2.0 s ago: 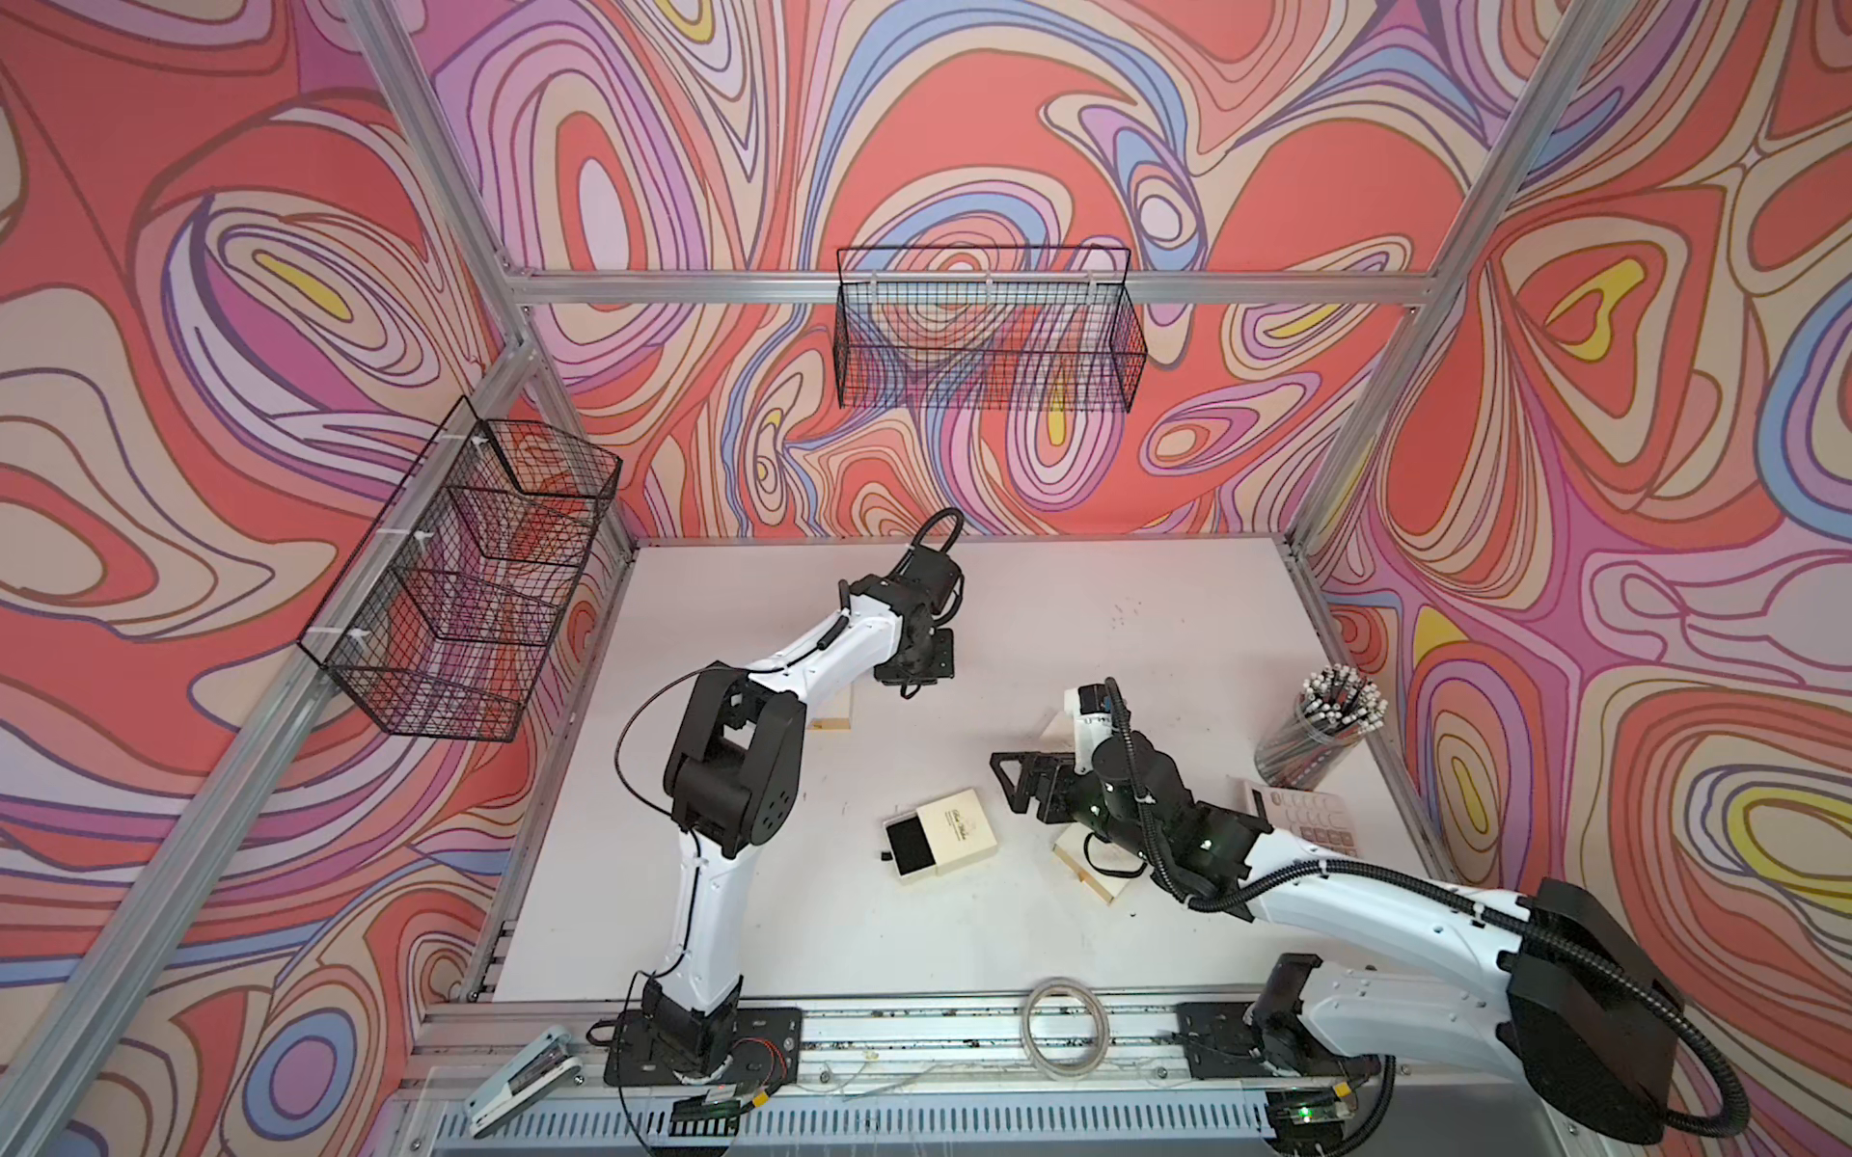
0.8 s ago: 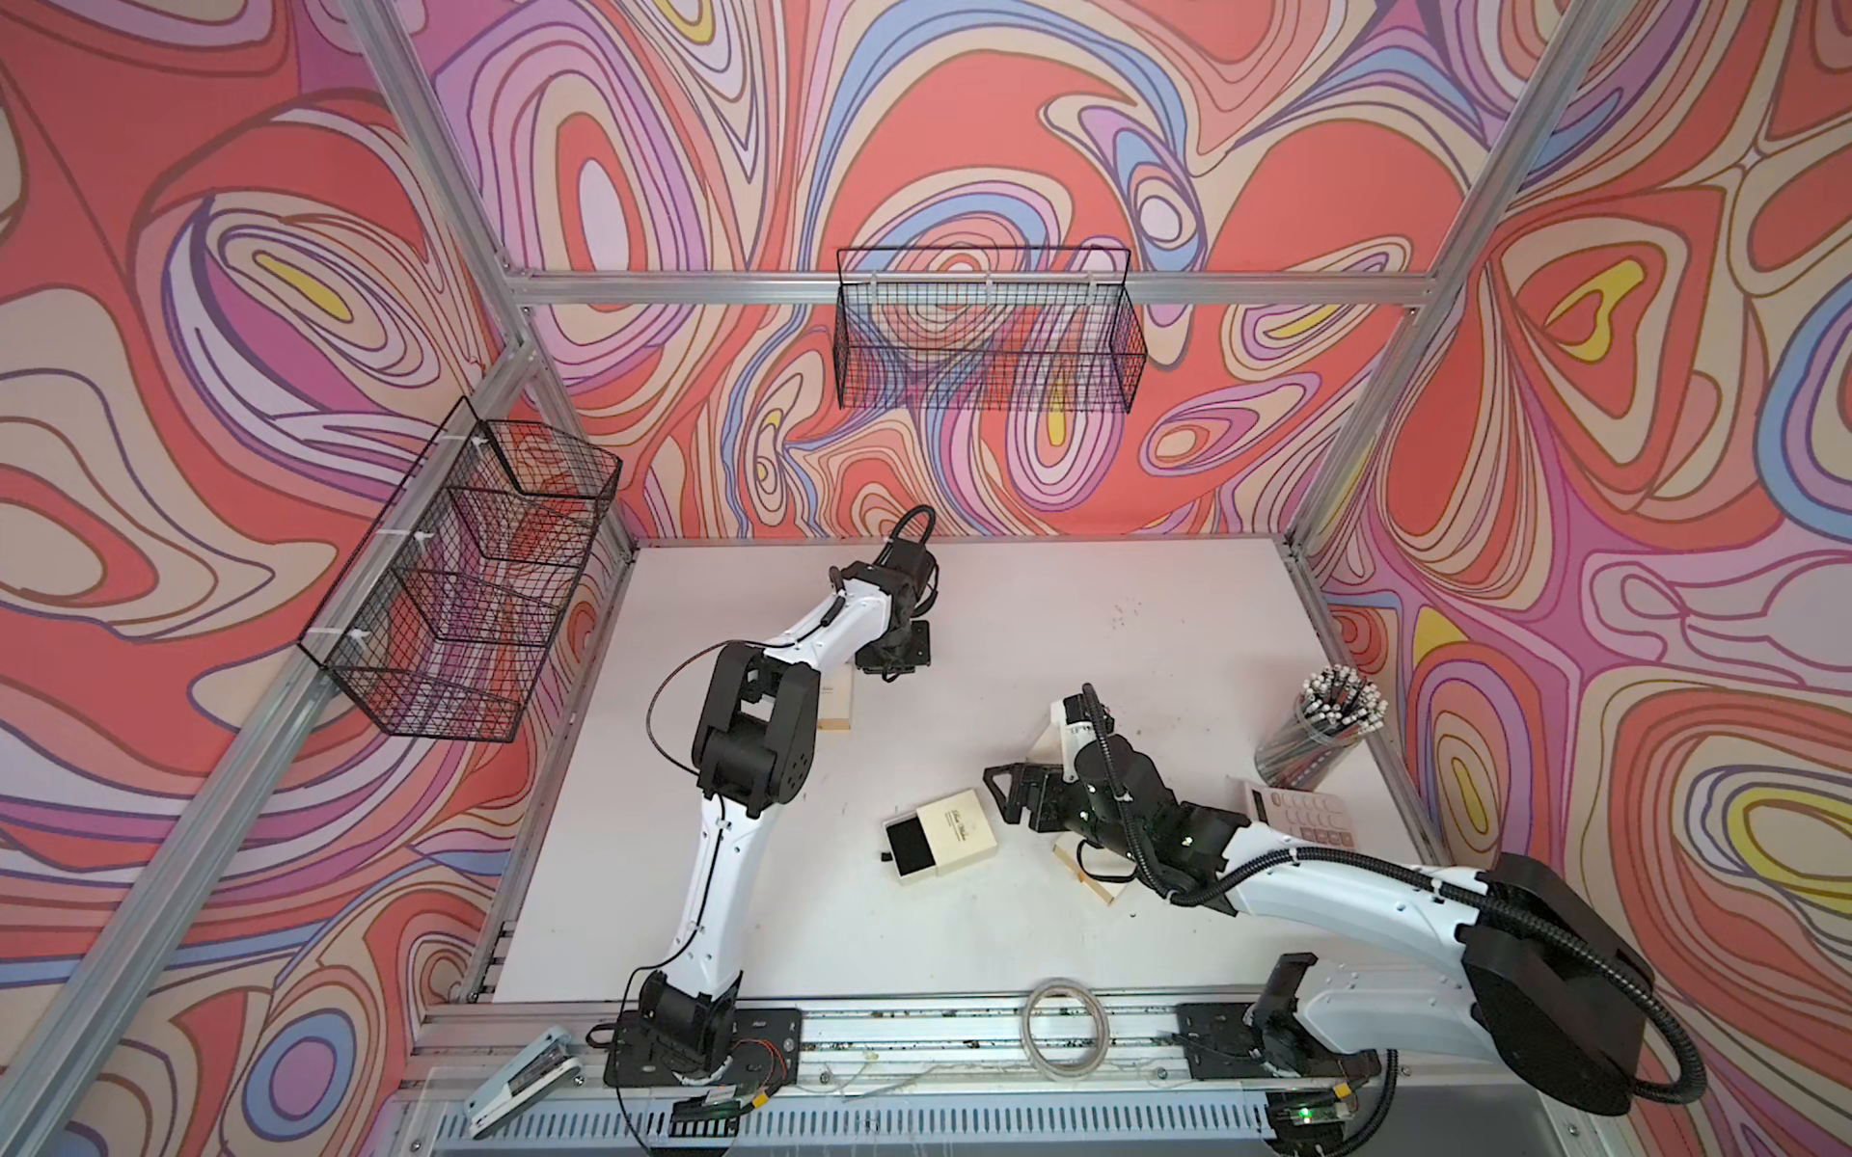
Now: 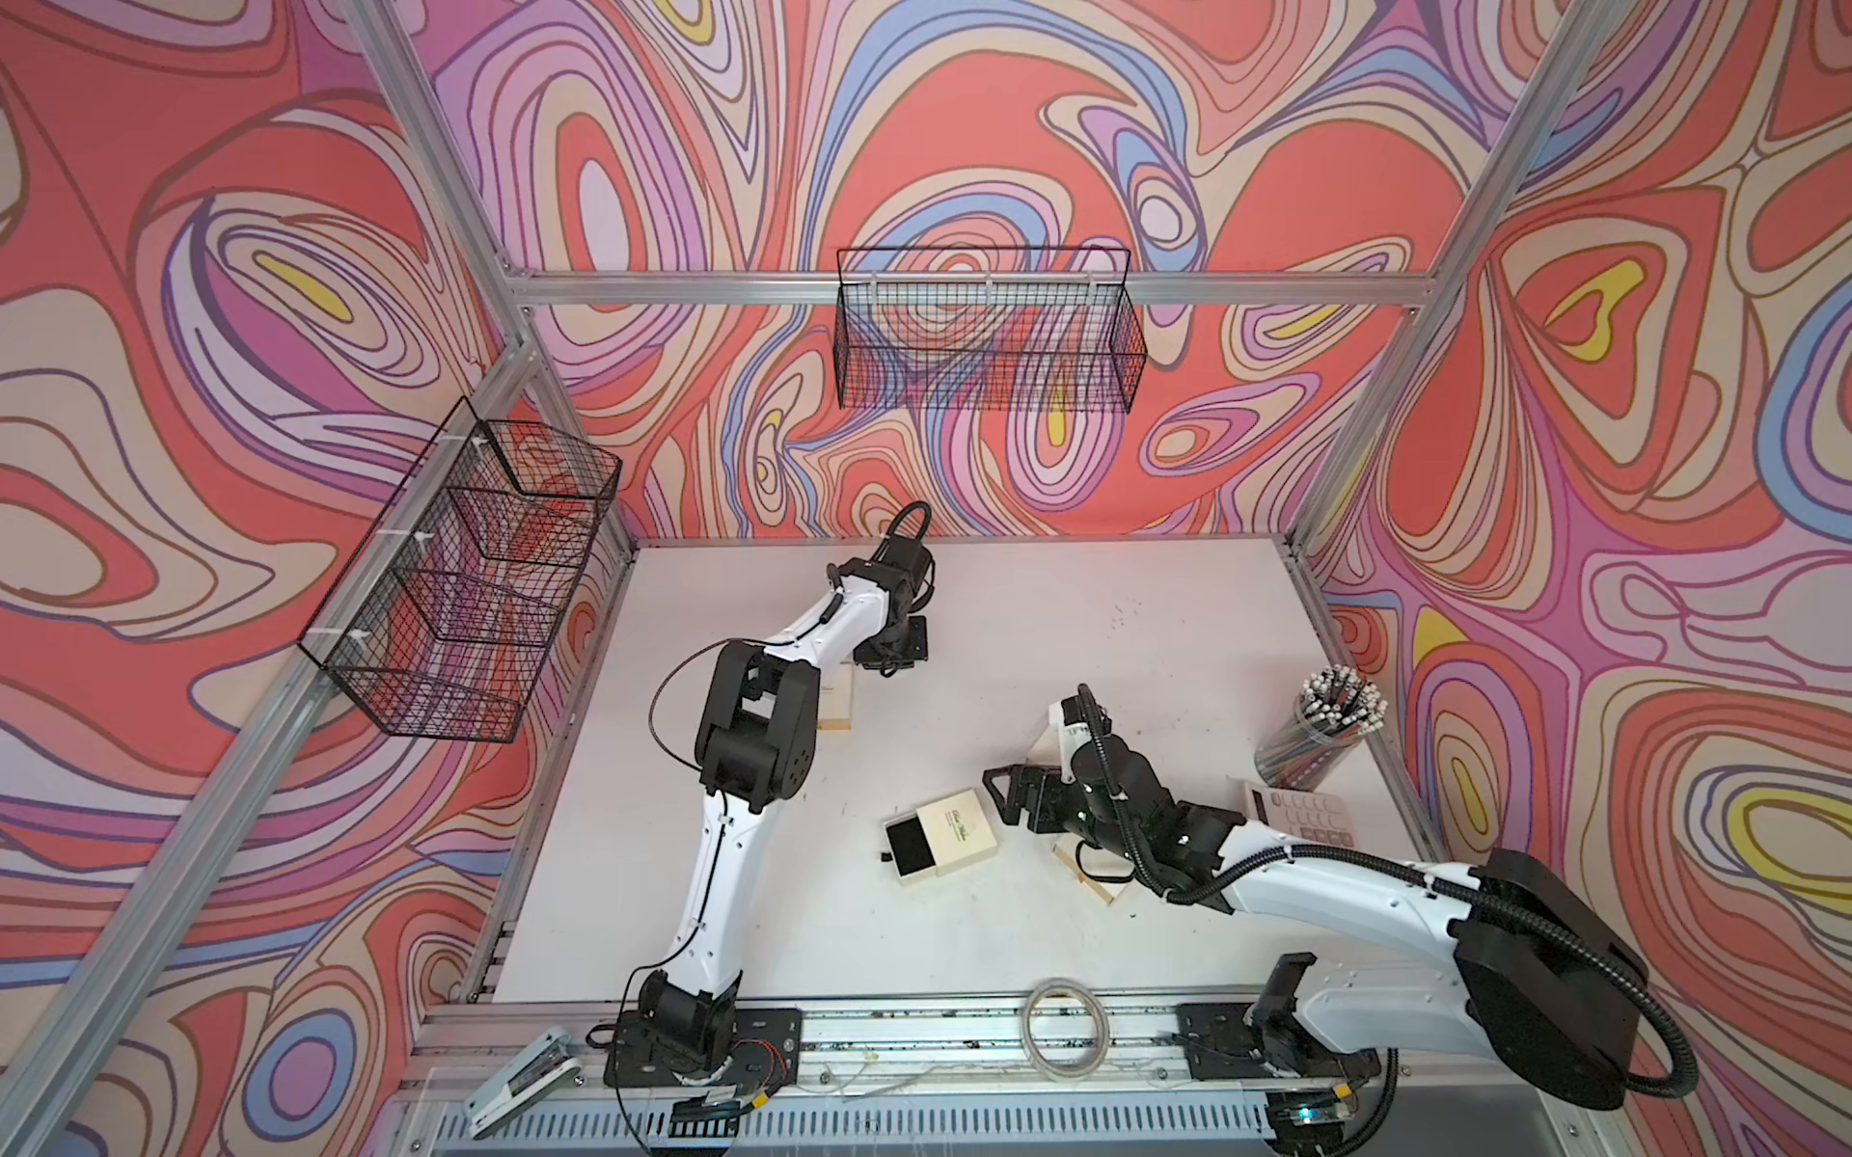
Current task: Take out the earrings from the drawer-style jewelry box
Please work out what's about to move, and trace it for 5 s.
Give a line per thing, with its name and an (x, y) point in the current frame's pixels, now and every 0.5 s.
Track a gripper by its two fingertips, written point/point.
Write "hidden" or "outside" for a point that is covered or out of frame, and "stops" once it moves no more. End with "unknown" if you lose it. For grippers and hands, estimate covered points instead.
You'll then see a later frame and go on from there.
left gripper: (915, 662)/(915, 651) (896, 688)/(896, 674) (878, 714)/(878, 697) (860, 740)/(860, 720) (862, 870)/(862, 853) (894, 862)/(891, 845) (920, 862)/(914, 845) (943, 865)/(937, 848) (940, 875)/(947, 843) (947, 864)/(965, 820) (963, 845)/(988, 801)
right gripper: (984, 772)/(1007, 821) (976, 767)/(999, 816) (968, 763)/(992, 810) (961, 758)/(984, 804) (946, 778)/(969, 819) (943, 784)/(969, 827) (935, 798)/(964, 836) (935, 798)/(964, 836) (938, 755)/(964, 796) (969, 716)/(992, 763) (1019, 712)/(1041, 765)

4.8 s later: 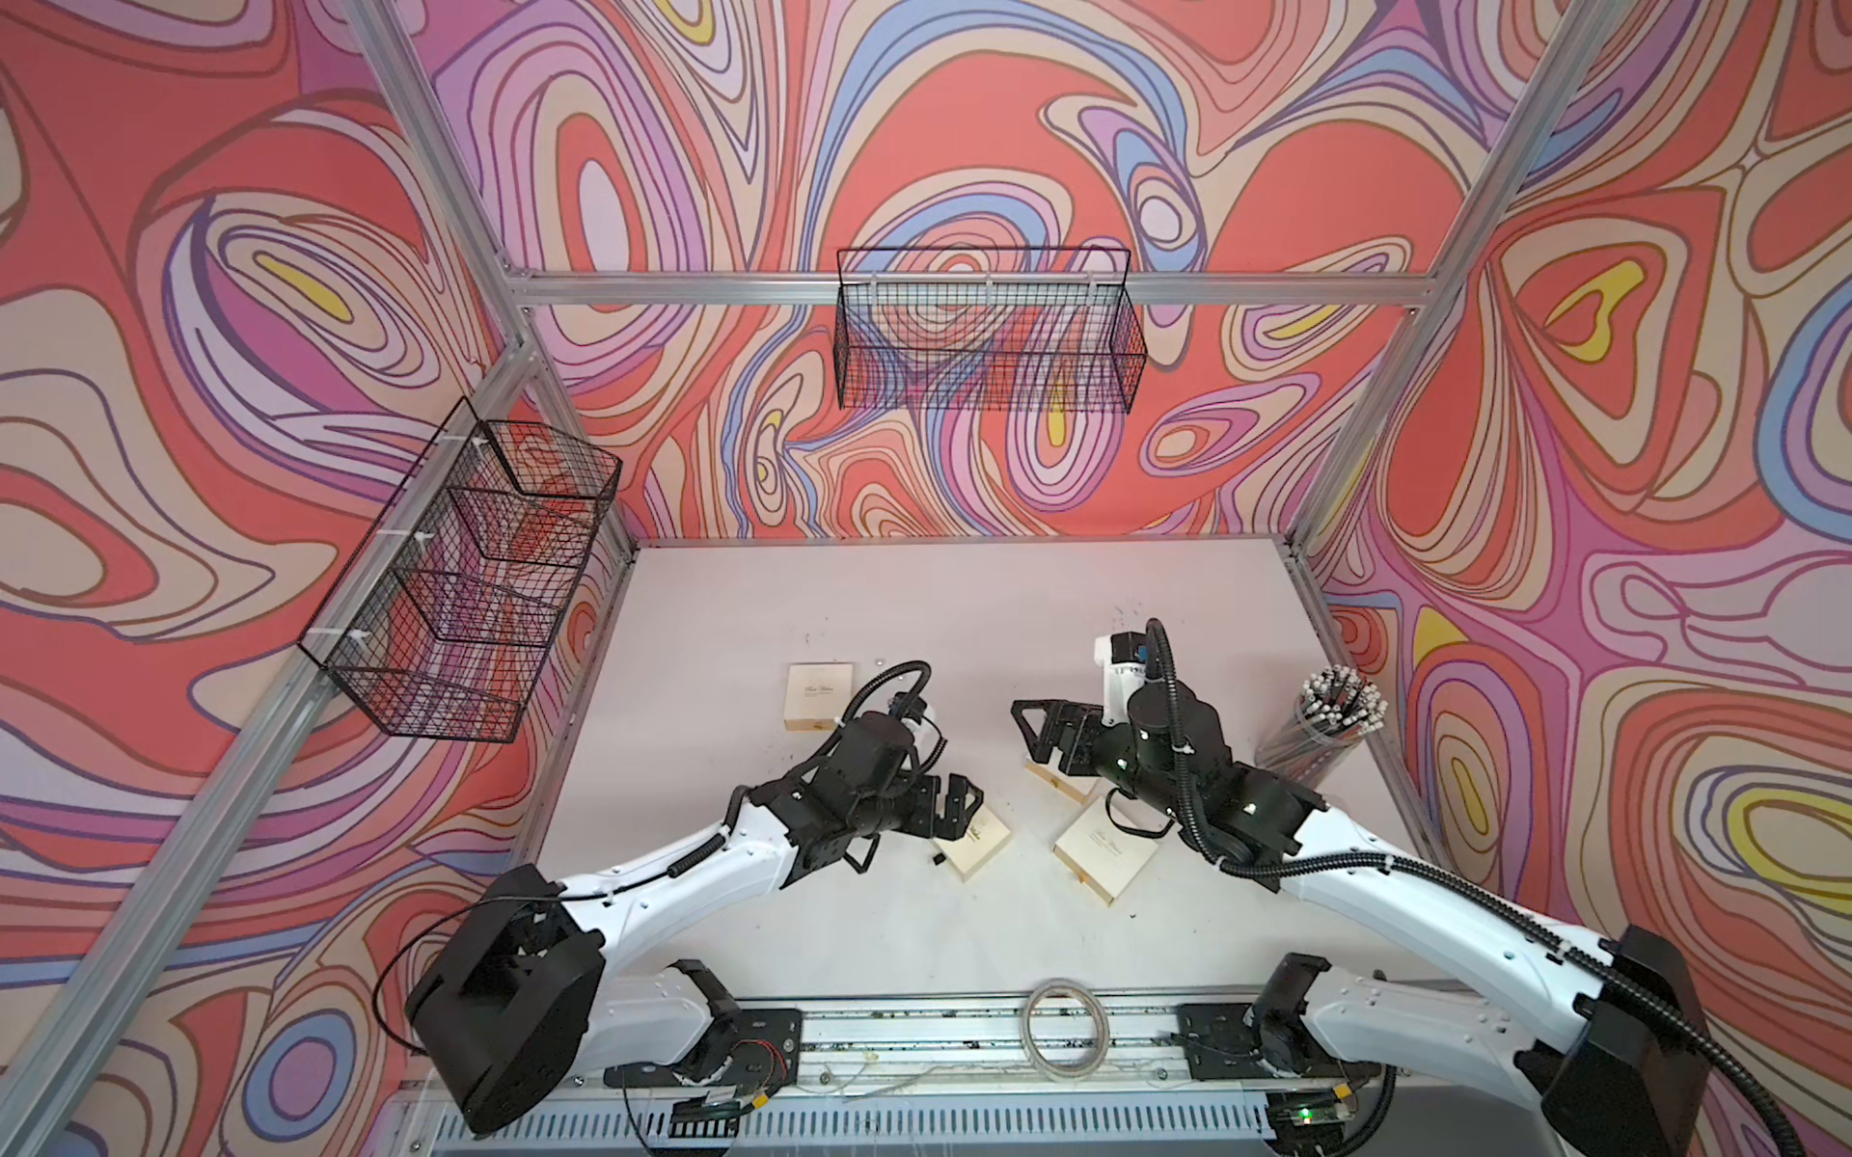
cream drawer-style jewelry box: (972, 833) (972, 836) hidden hidden hidden hidden hidden (894, 706) stops
left gripper: (961, 836)/(981, 793) (967, 859)/(998, 813) (973, 874)/(1005, 831) (972, 875)/(1003, 831) (965, 845)/(991, 802) (948, 751)/(959, 708) (940, 731)/(948, 689) (932, 712)/(937, 671) stops
right gripper: (1013, 706)/(1036, 758) (1027, 720)/(1047, 775) (1025, 728)/(1046, 781) (1024, 732)/(1044, 784) (1020, 736)/(1041, 787) stops

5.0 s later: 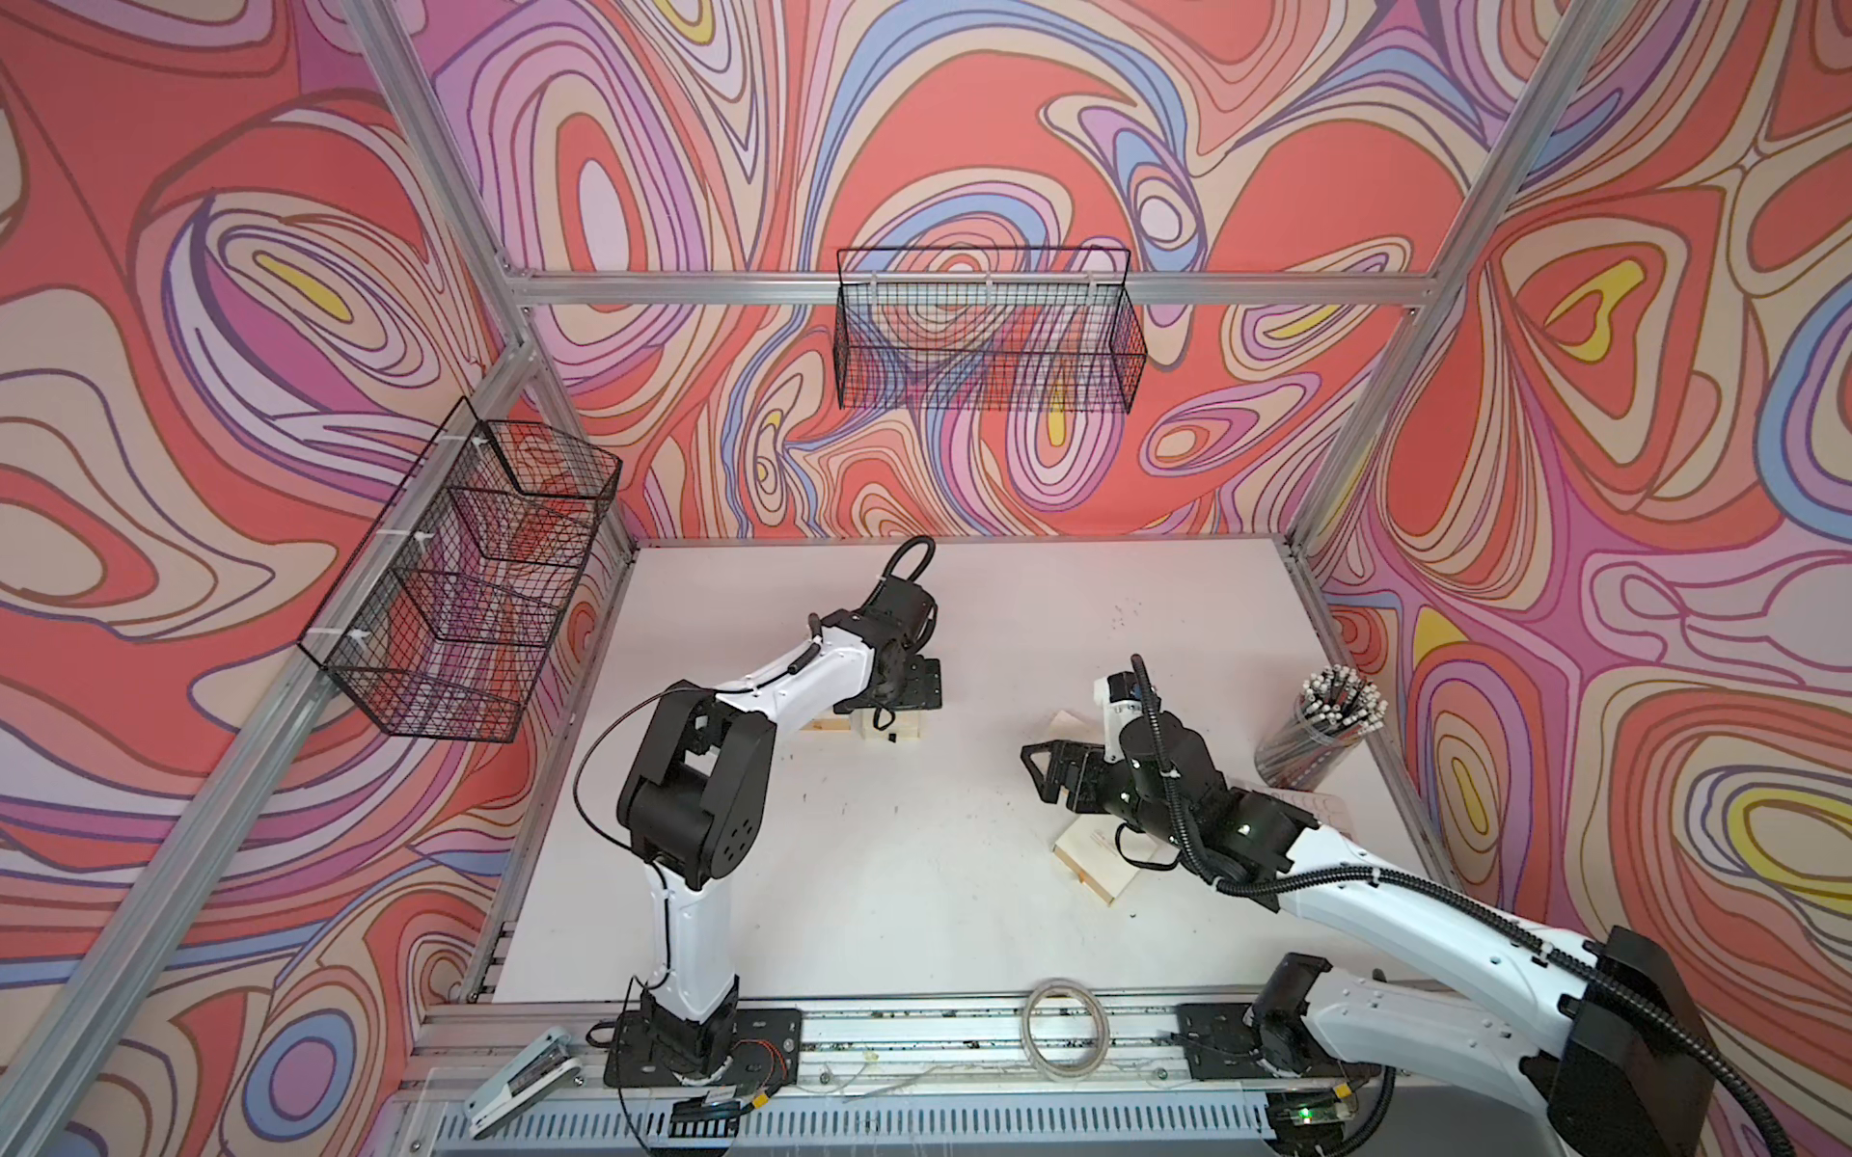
cream drawer-style jewelry box: (1071, 752) (1071, 752) (1071, 752) (1071, 752) (1071, 752) (1071, 752) (1071, 752) (1071, 752) (1071, 752) (1059, 767) (1033, 781)
left gripper: (937, 709)/(937, 665) (929, 714)/(929, 673) (896, 785)/(897, 752) (902, 789)/(897, 768) (908, 768)/(900, 748) (914, 748)/(905, 725) (915, 752)/(920, 719) (946, 772)/(972, 729) (940, 801)/(975, 769) (984, 824)/(1019, 807) (1001, 813)/(1013, 801)
right gripper: (1019, 749)/(1042, 798) (1018, 749)/(1041, 798) (1015, 750)/(1037, 799) (1010, 755)/(1031, 801) (1007, 752)/(1030, 799) (1007, 752)/(1030, 798) (1017, 734)/(1038, 782) (1062, 697)/(1077, 735) (1056, 691)/(1071, 723) (1042, 712)/(1065, 740) (1022, 735)/(1050, 767)

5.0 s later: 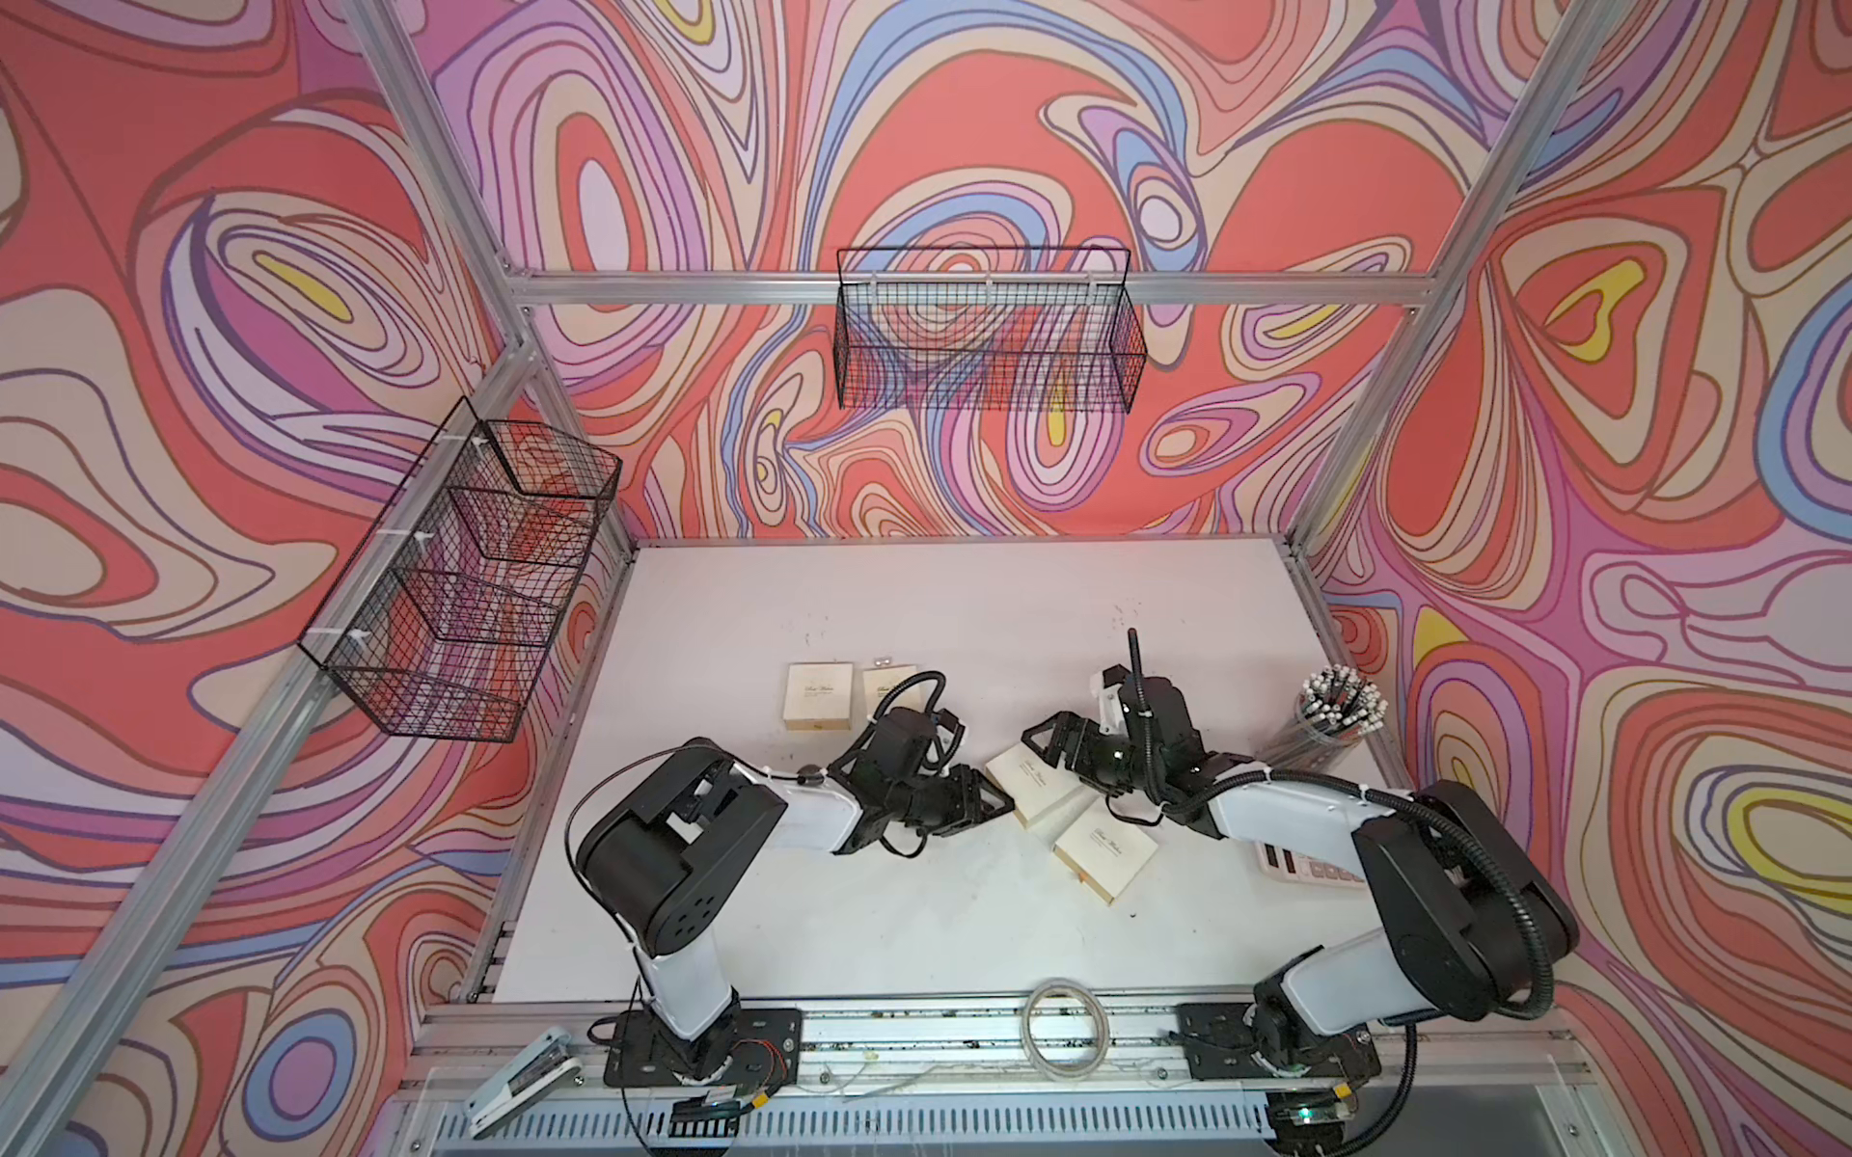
left gripper: (1001, 813)/(1013, 801) (1001, 810)/(1010, 801) (999, 810)/(1007, 804) (996, 823)/(1004, 818) (991, 827)/(999, 821) (984, 824)/(992, 816) (972, 821)/(981, 813) (975, 810)/(984, 801) (975, 807)/(984, 799) (970, 807)/(979, 798) (955, 821)/(964, 813)
right gripper: (1022, 735)/(1050, 767) (1022, 735)/(1050, 767) (1011, 732)/(1040, 772) (994, 735)/(1023, 775) (995, 744)/(1019, 782) (998, 761)/(1019, 795) (995, 746)/(1019, 787) (981, 755)/(1007, 795) stops

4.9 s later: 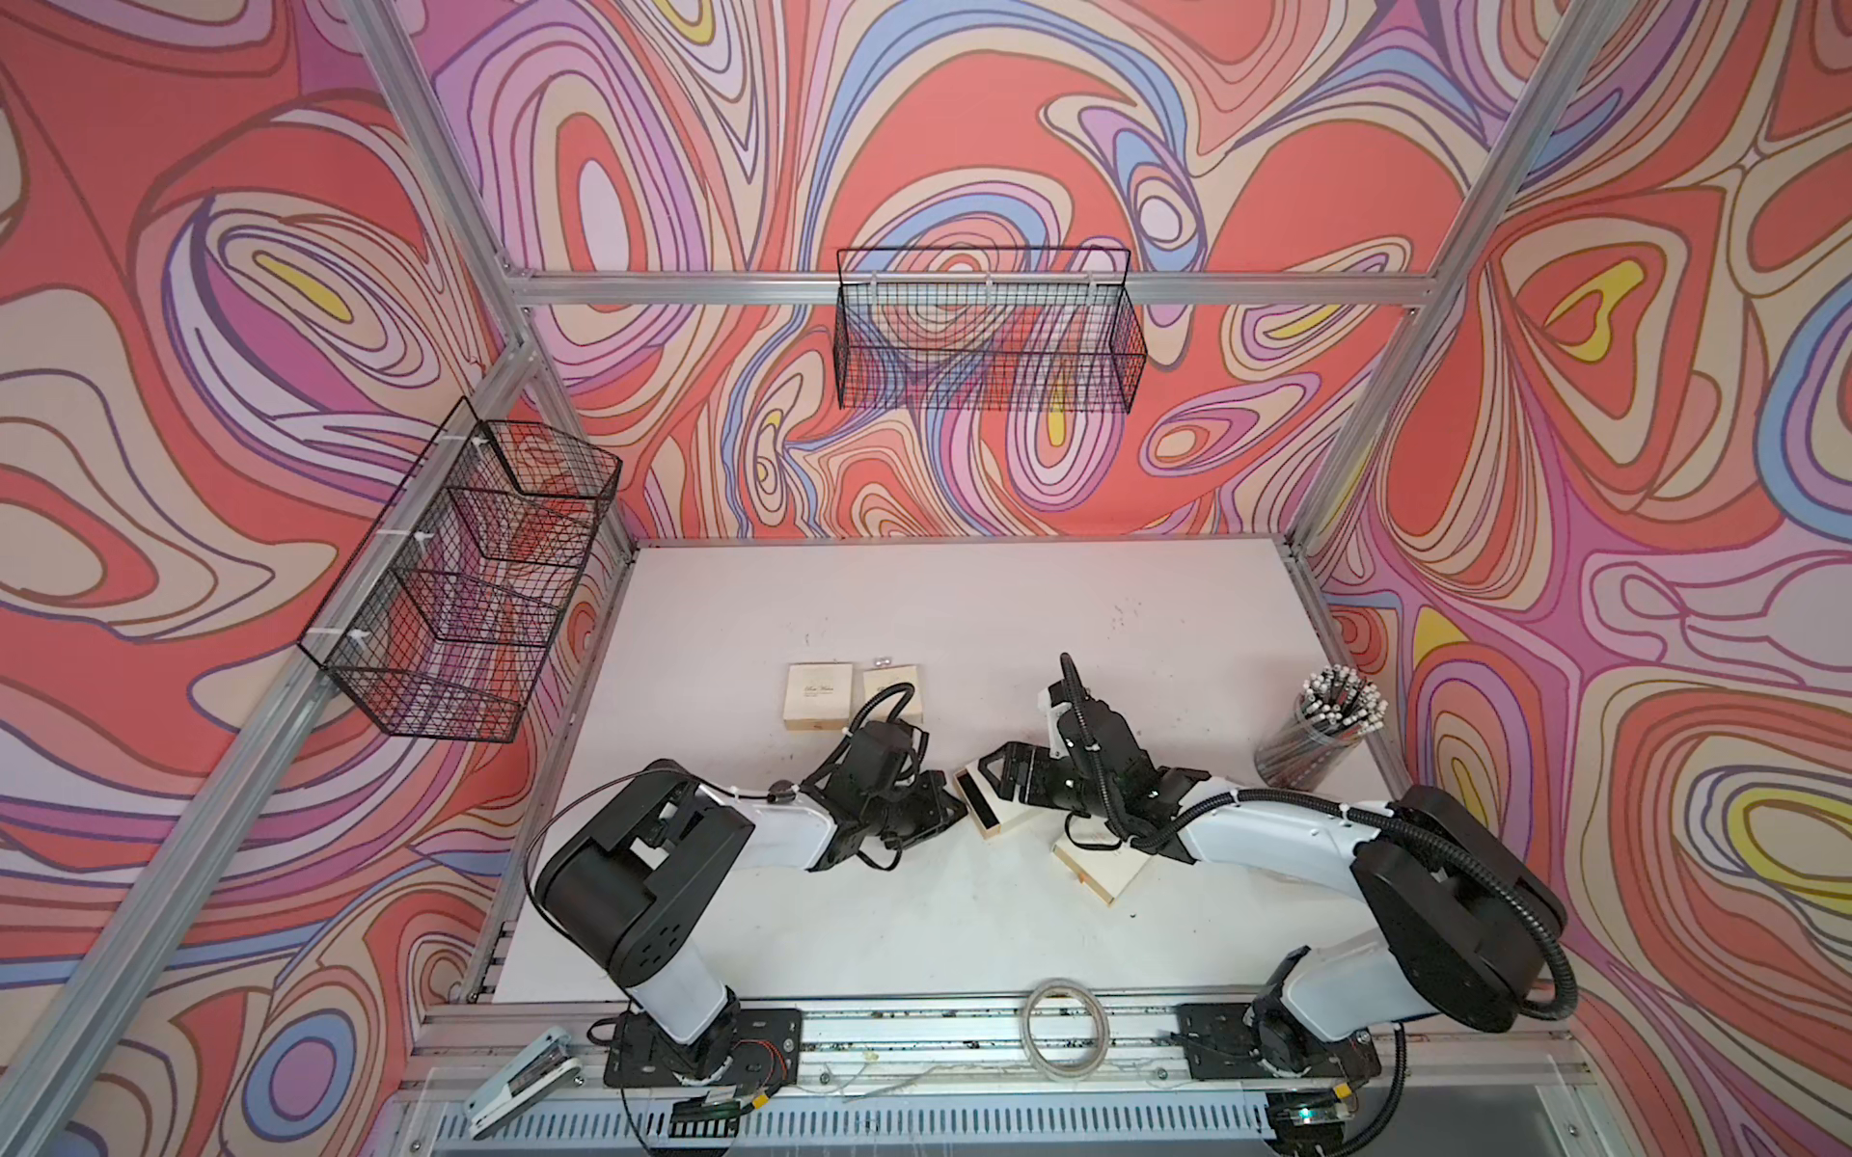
left gripper: (958, 819)/(967, 810) (943, 833)/(952, 824) (936, 845)/(945, 837) (930, 864)/(943, 850) (901, 872)/(922, 839) (865, 876)/(894, 821) stops
right gripper: (978, 761)/(1004, 798) (976, 761)/(1002, 798) (977, 761)/(1001, 798) (973, 758)/(999, 798) (959, 789)/(983, 824) (943, 827)/(964, 856) (942, 827)/(960, 854) (940, 829)/(957, 854) (939, 834)/(954, 855) (938, 840)/(950, 856) (937, 826)/(948, 841)

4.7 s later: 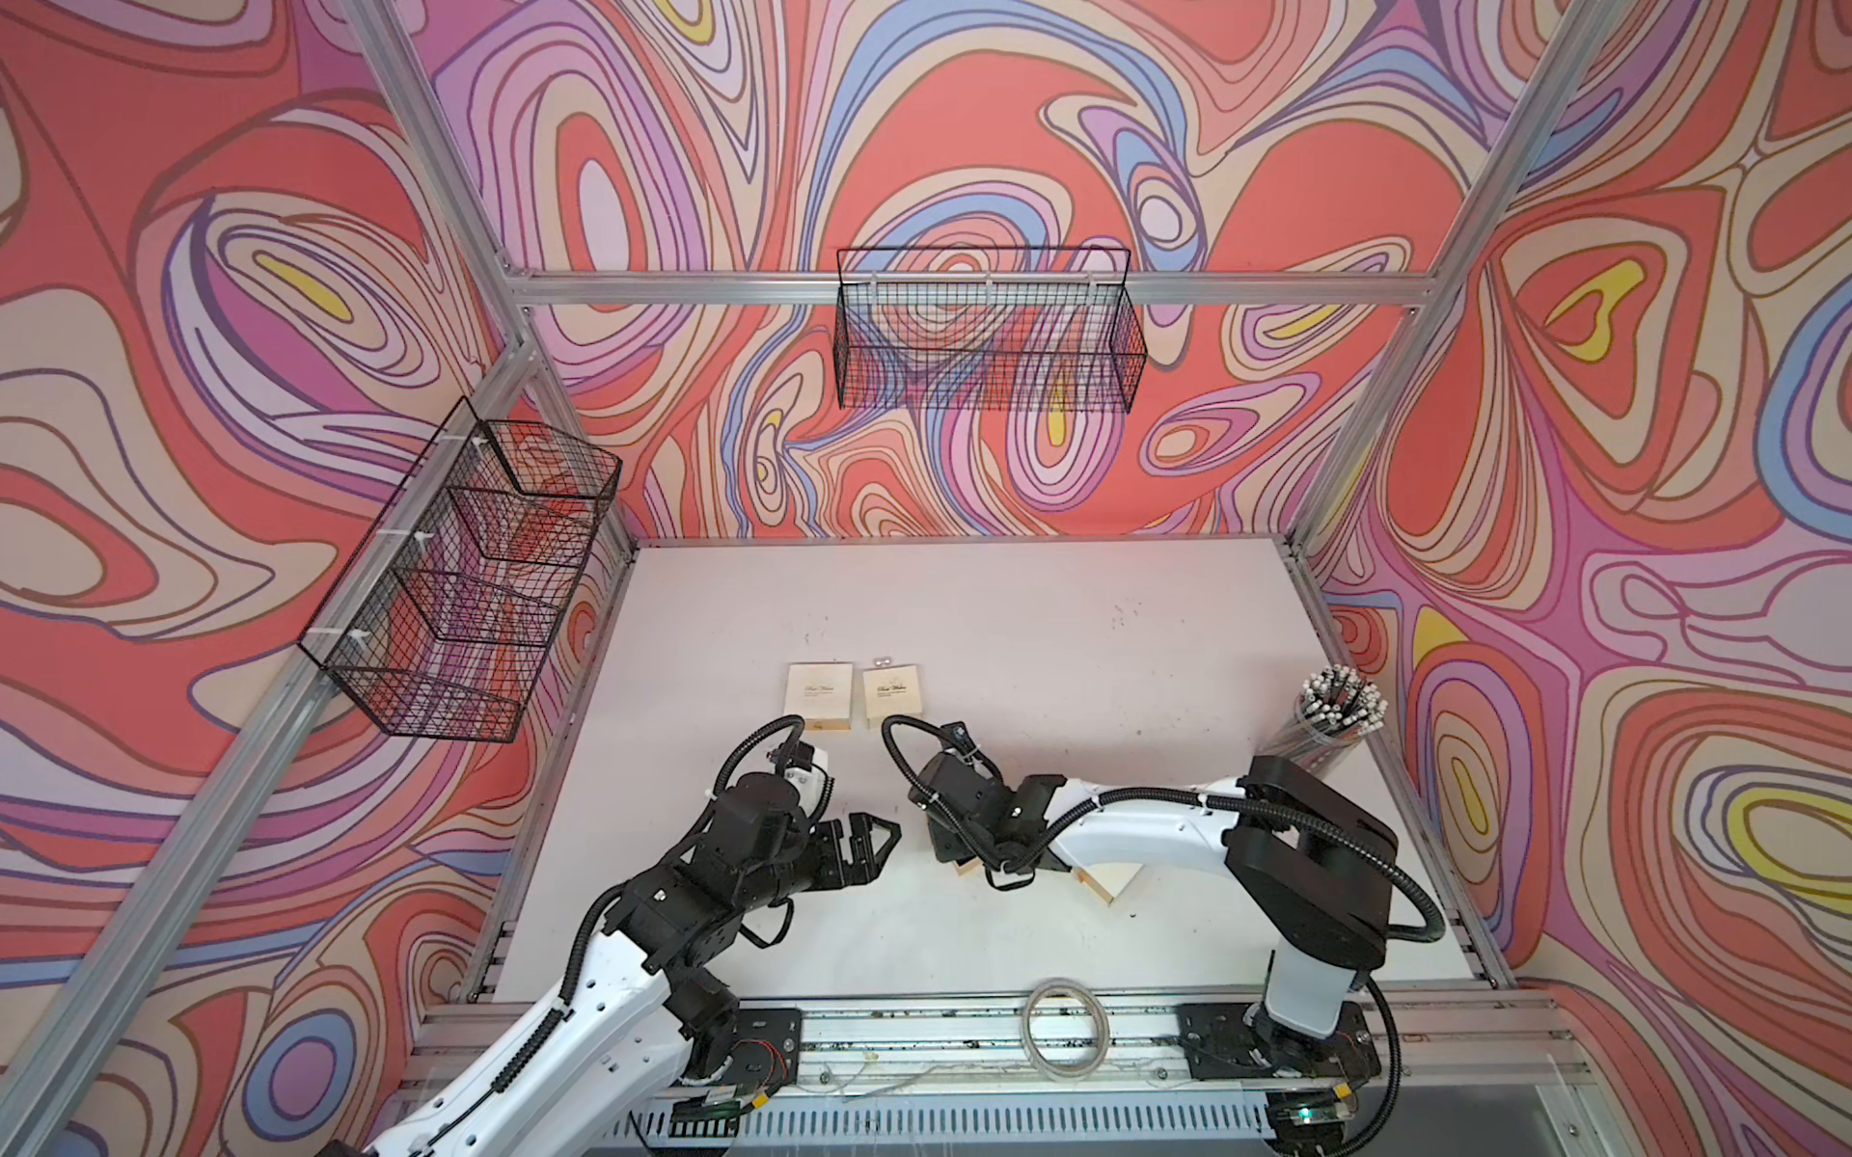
left gripper: (871, 879)/(900, 827) (871, 877)/(900, 826) (871, 875)/(900, 825) (880, 862)/(909, 813) (895, 843)/(924, 793) stops
right gripper: (937, 842)/(949, 856) (937, 816)/(948, 831) (937, 791)/(947, 805) (942, 743)/(949, 757) (944, 687)/(947, 701) (938, 674)/(941, 685) stops

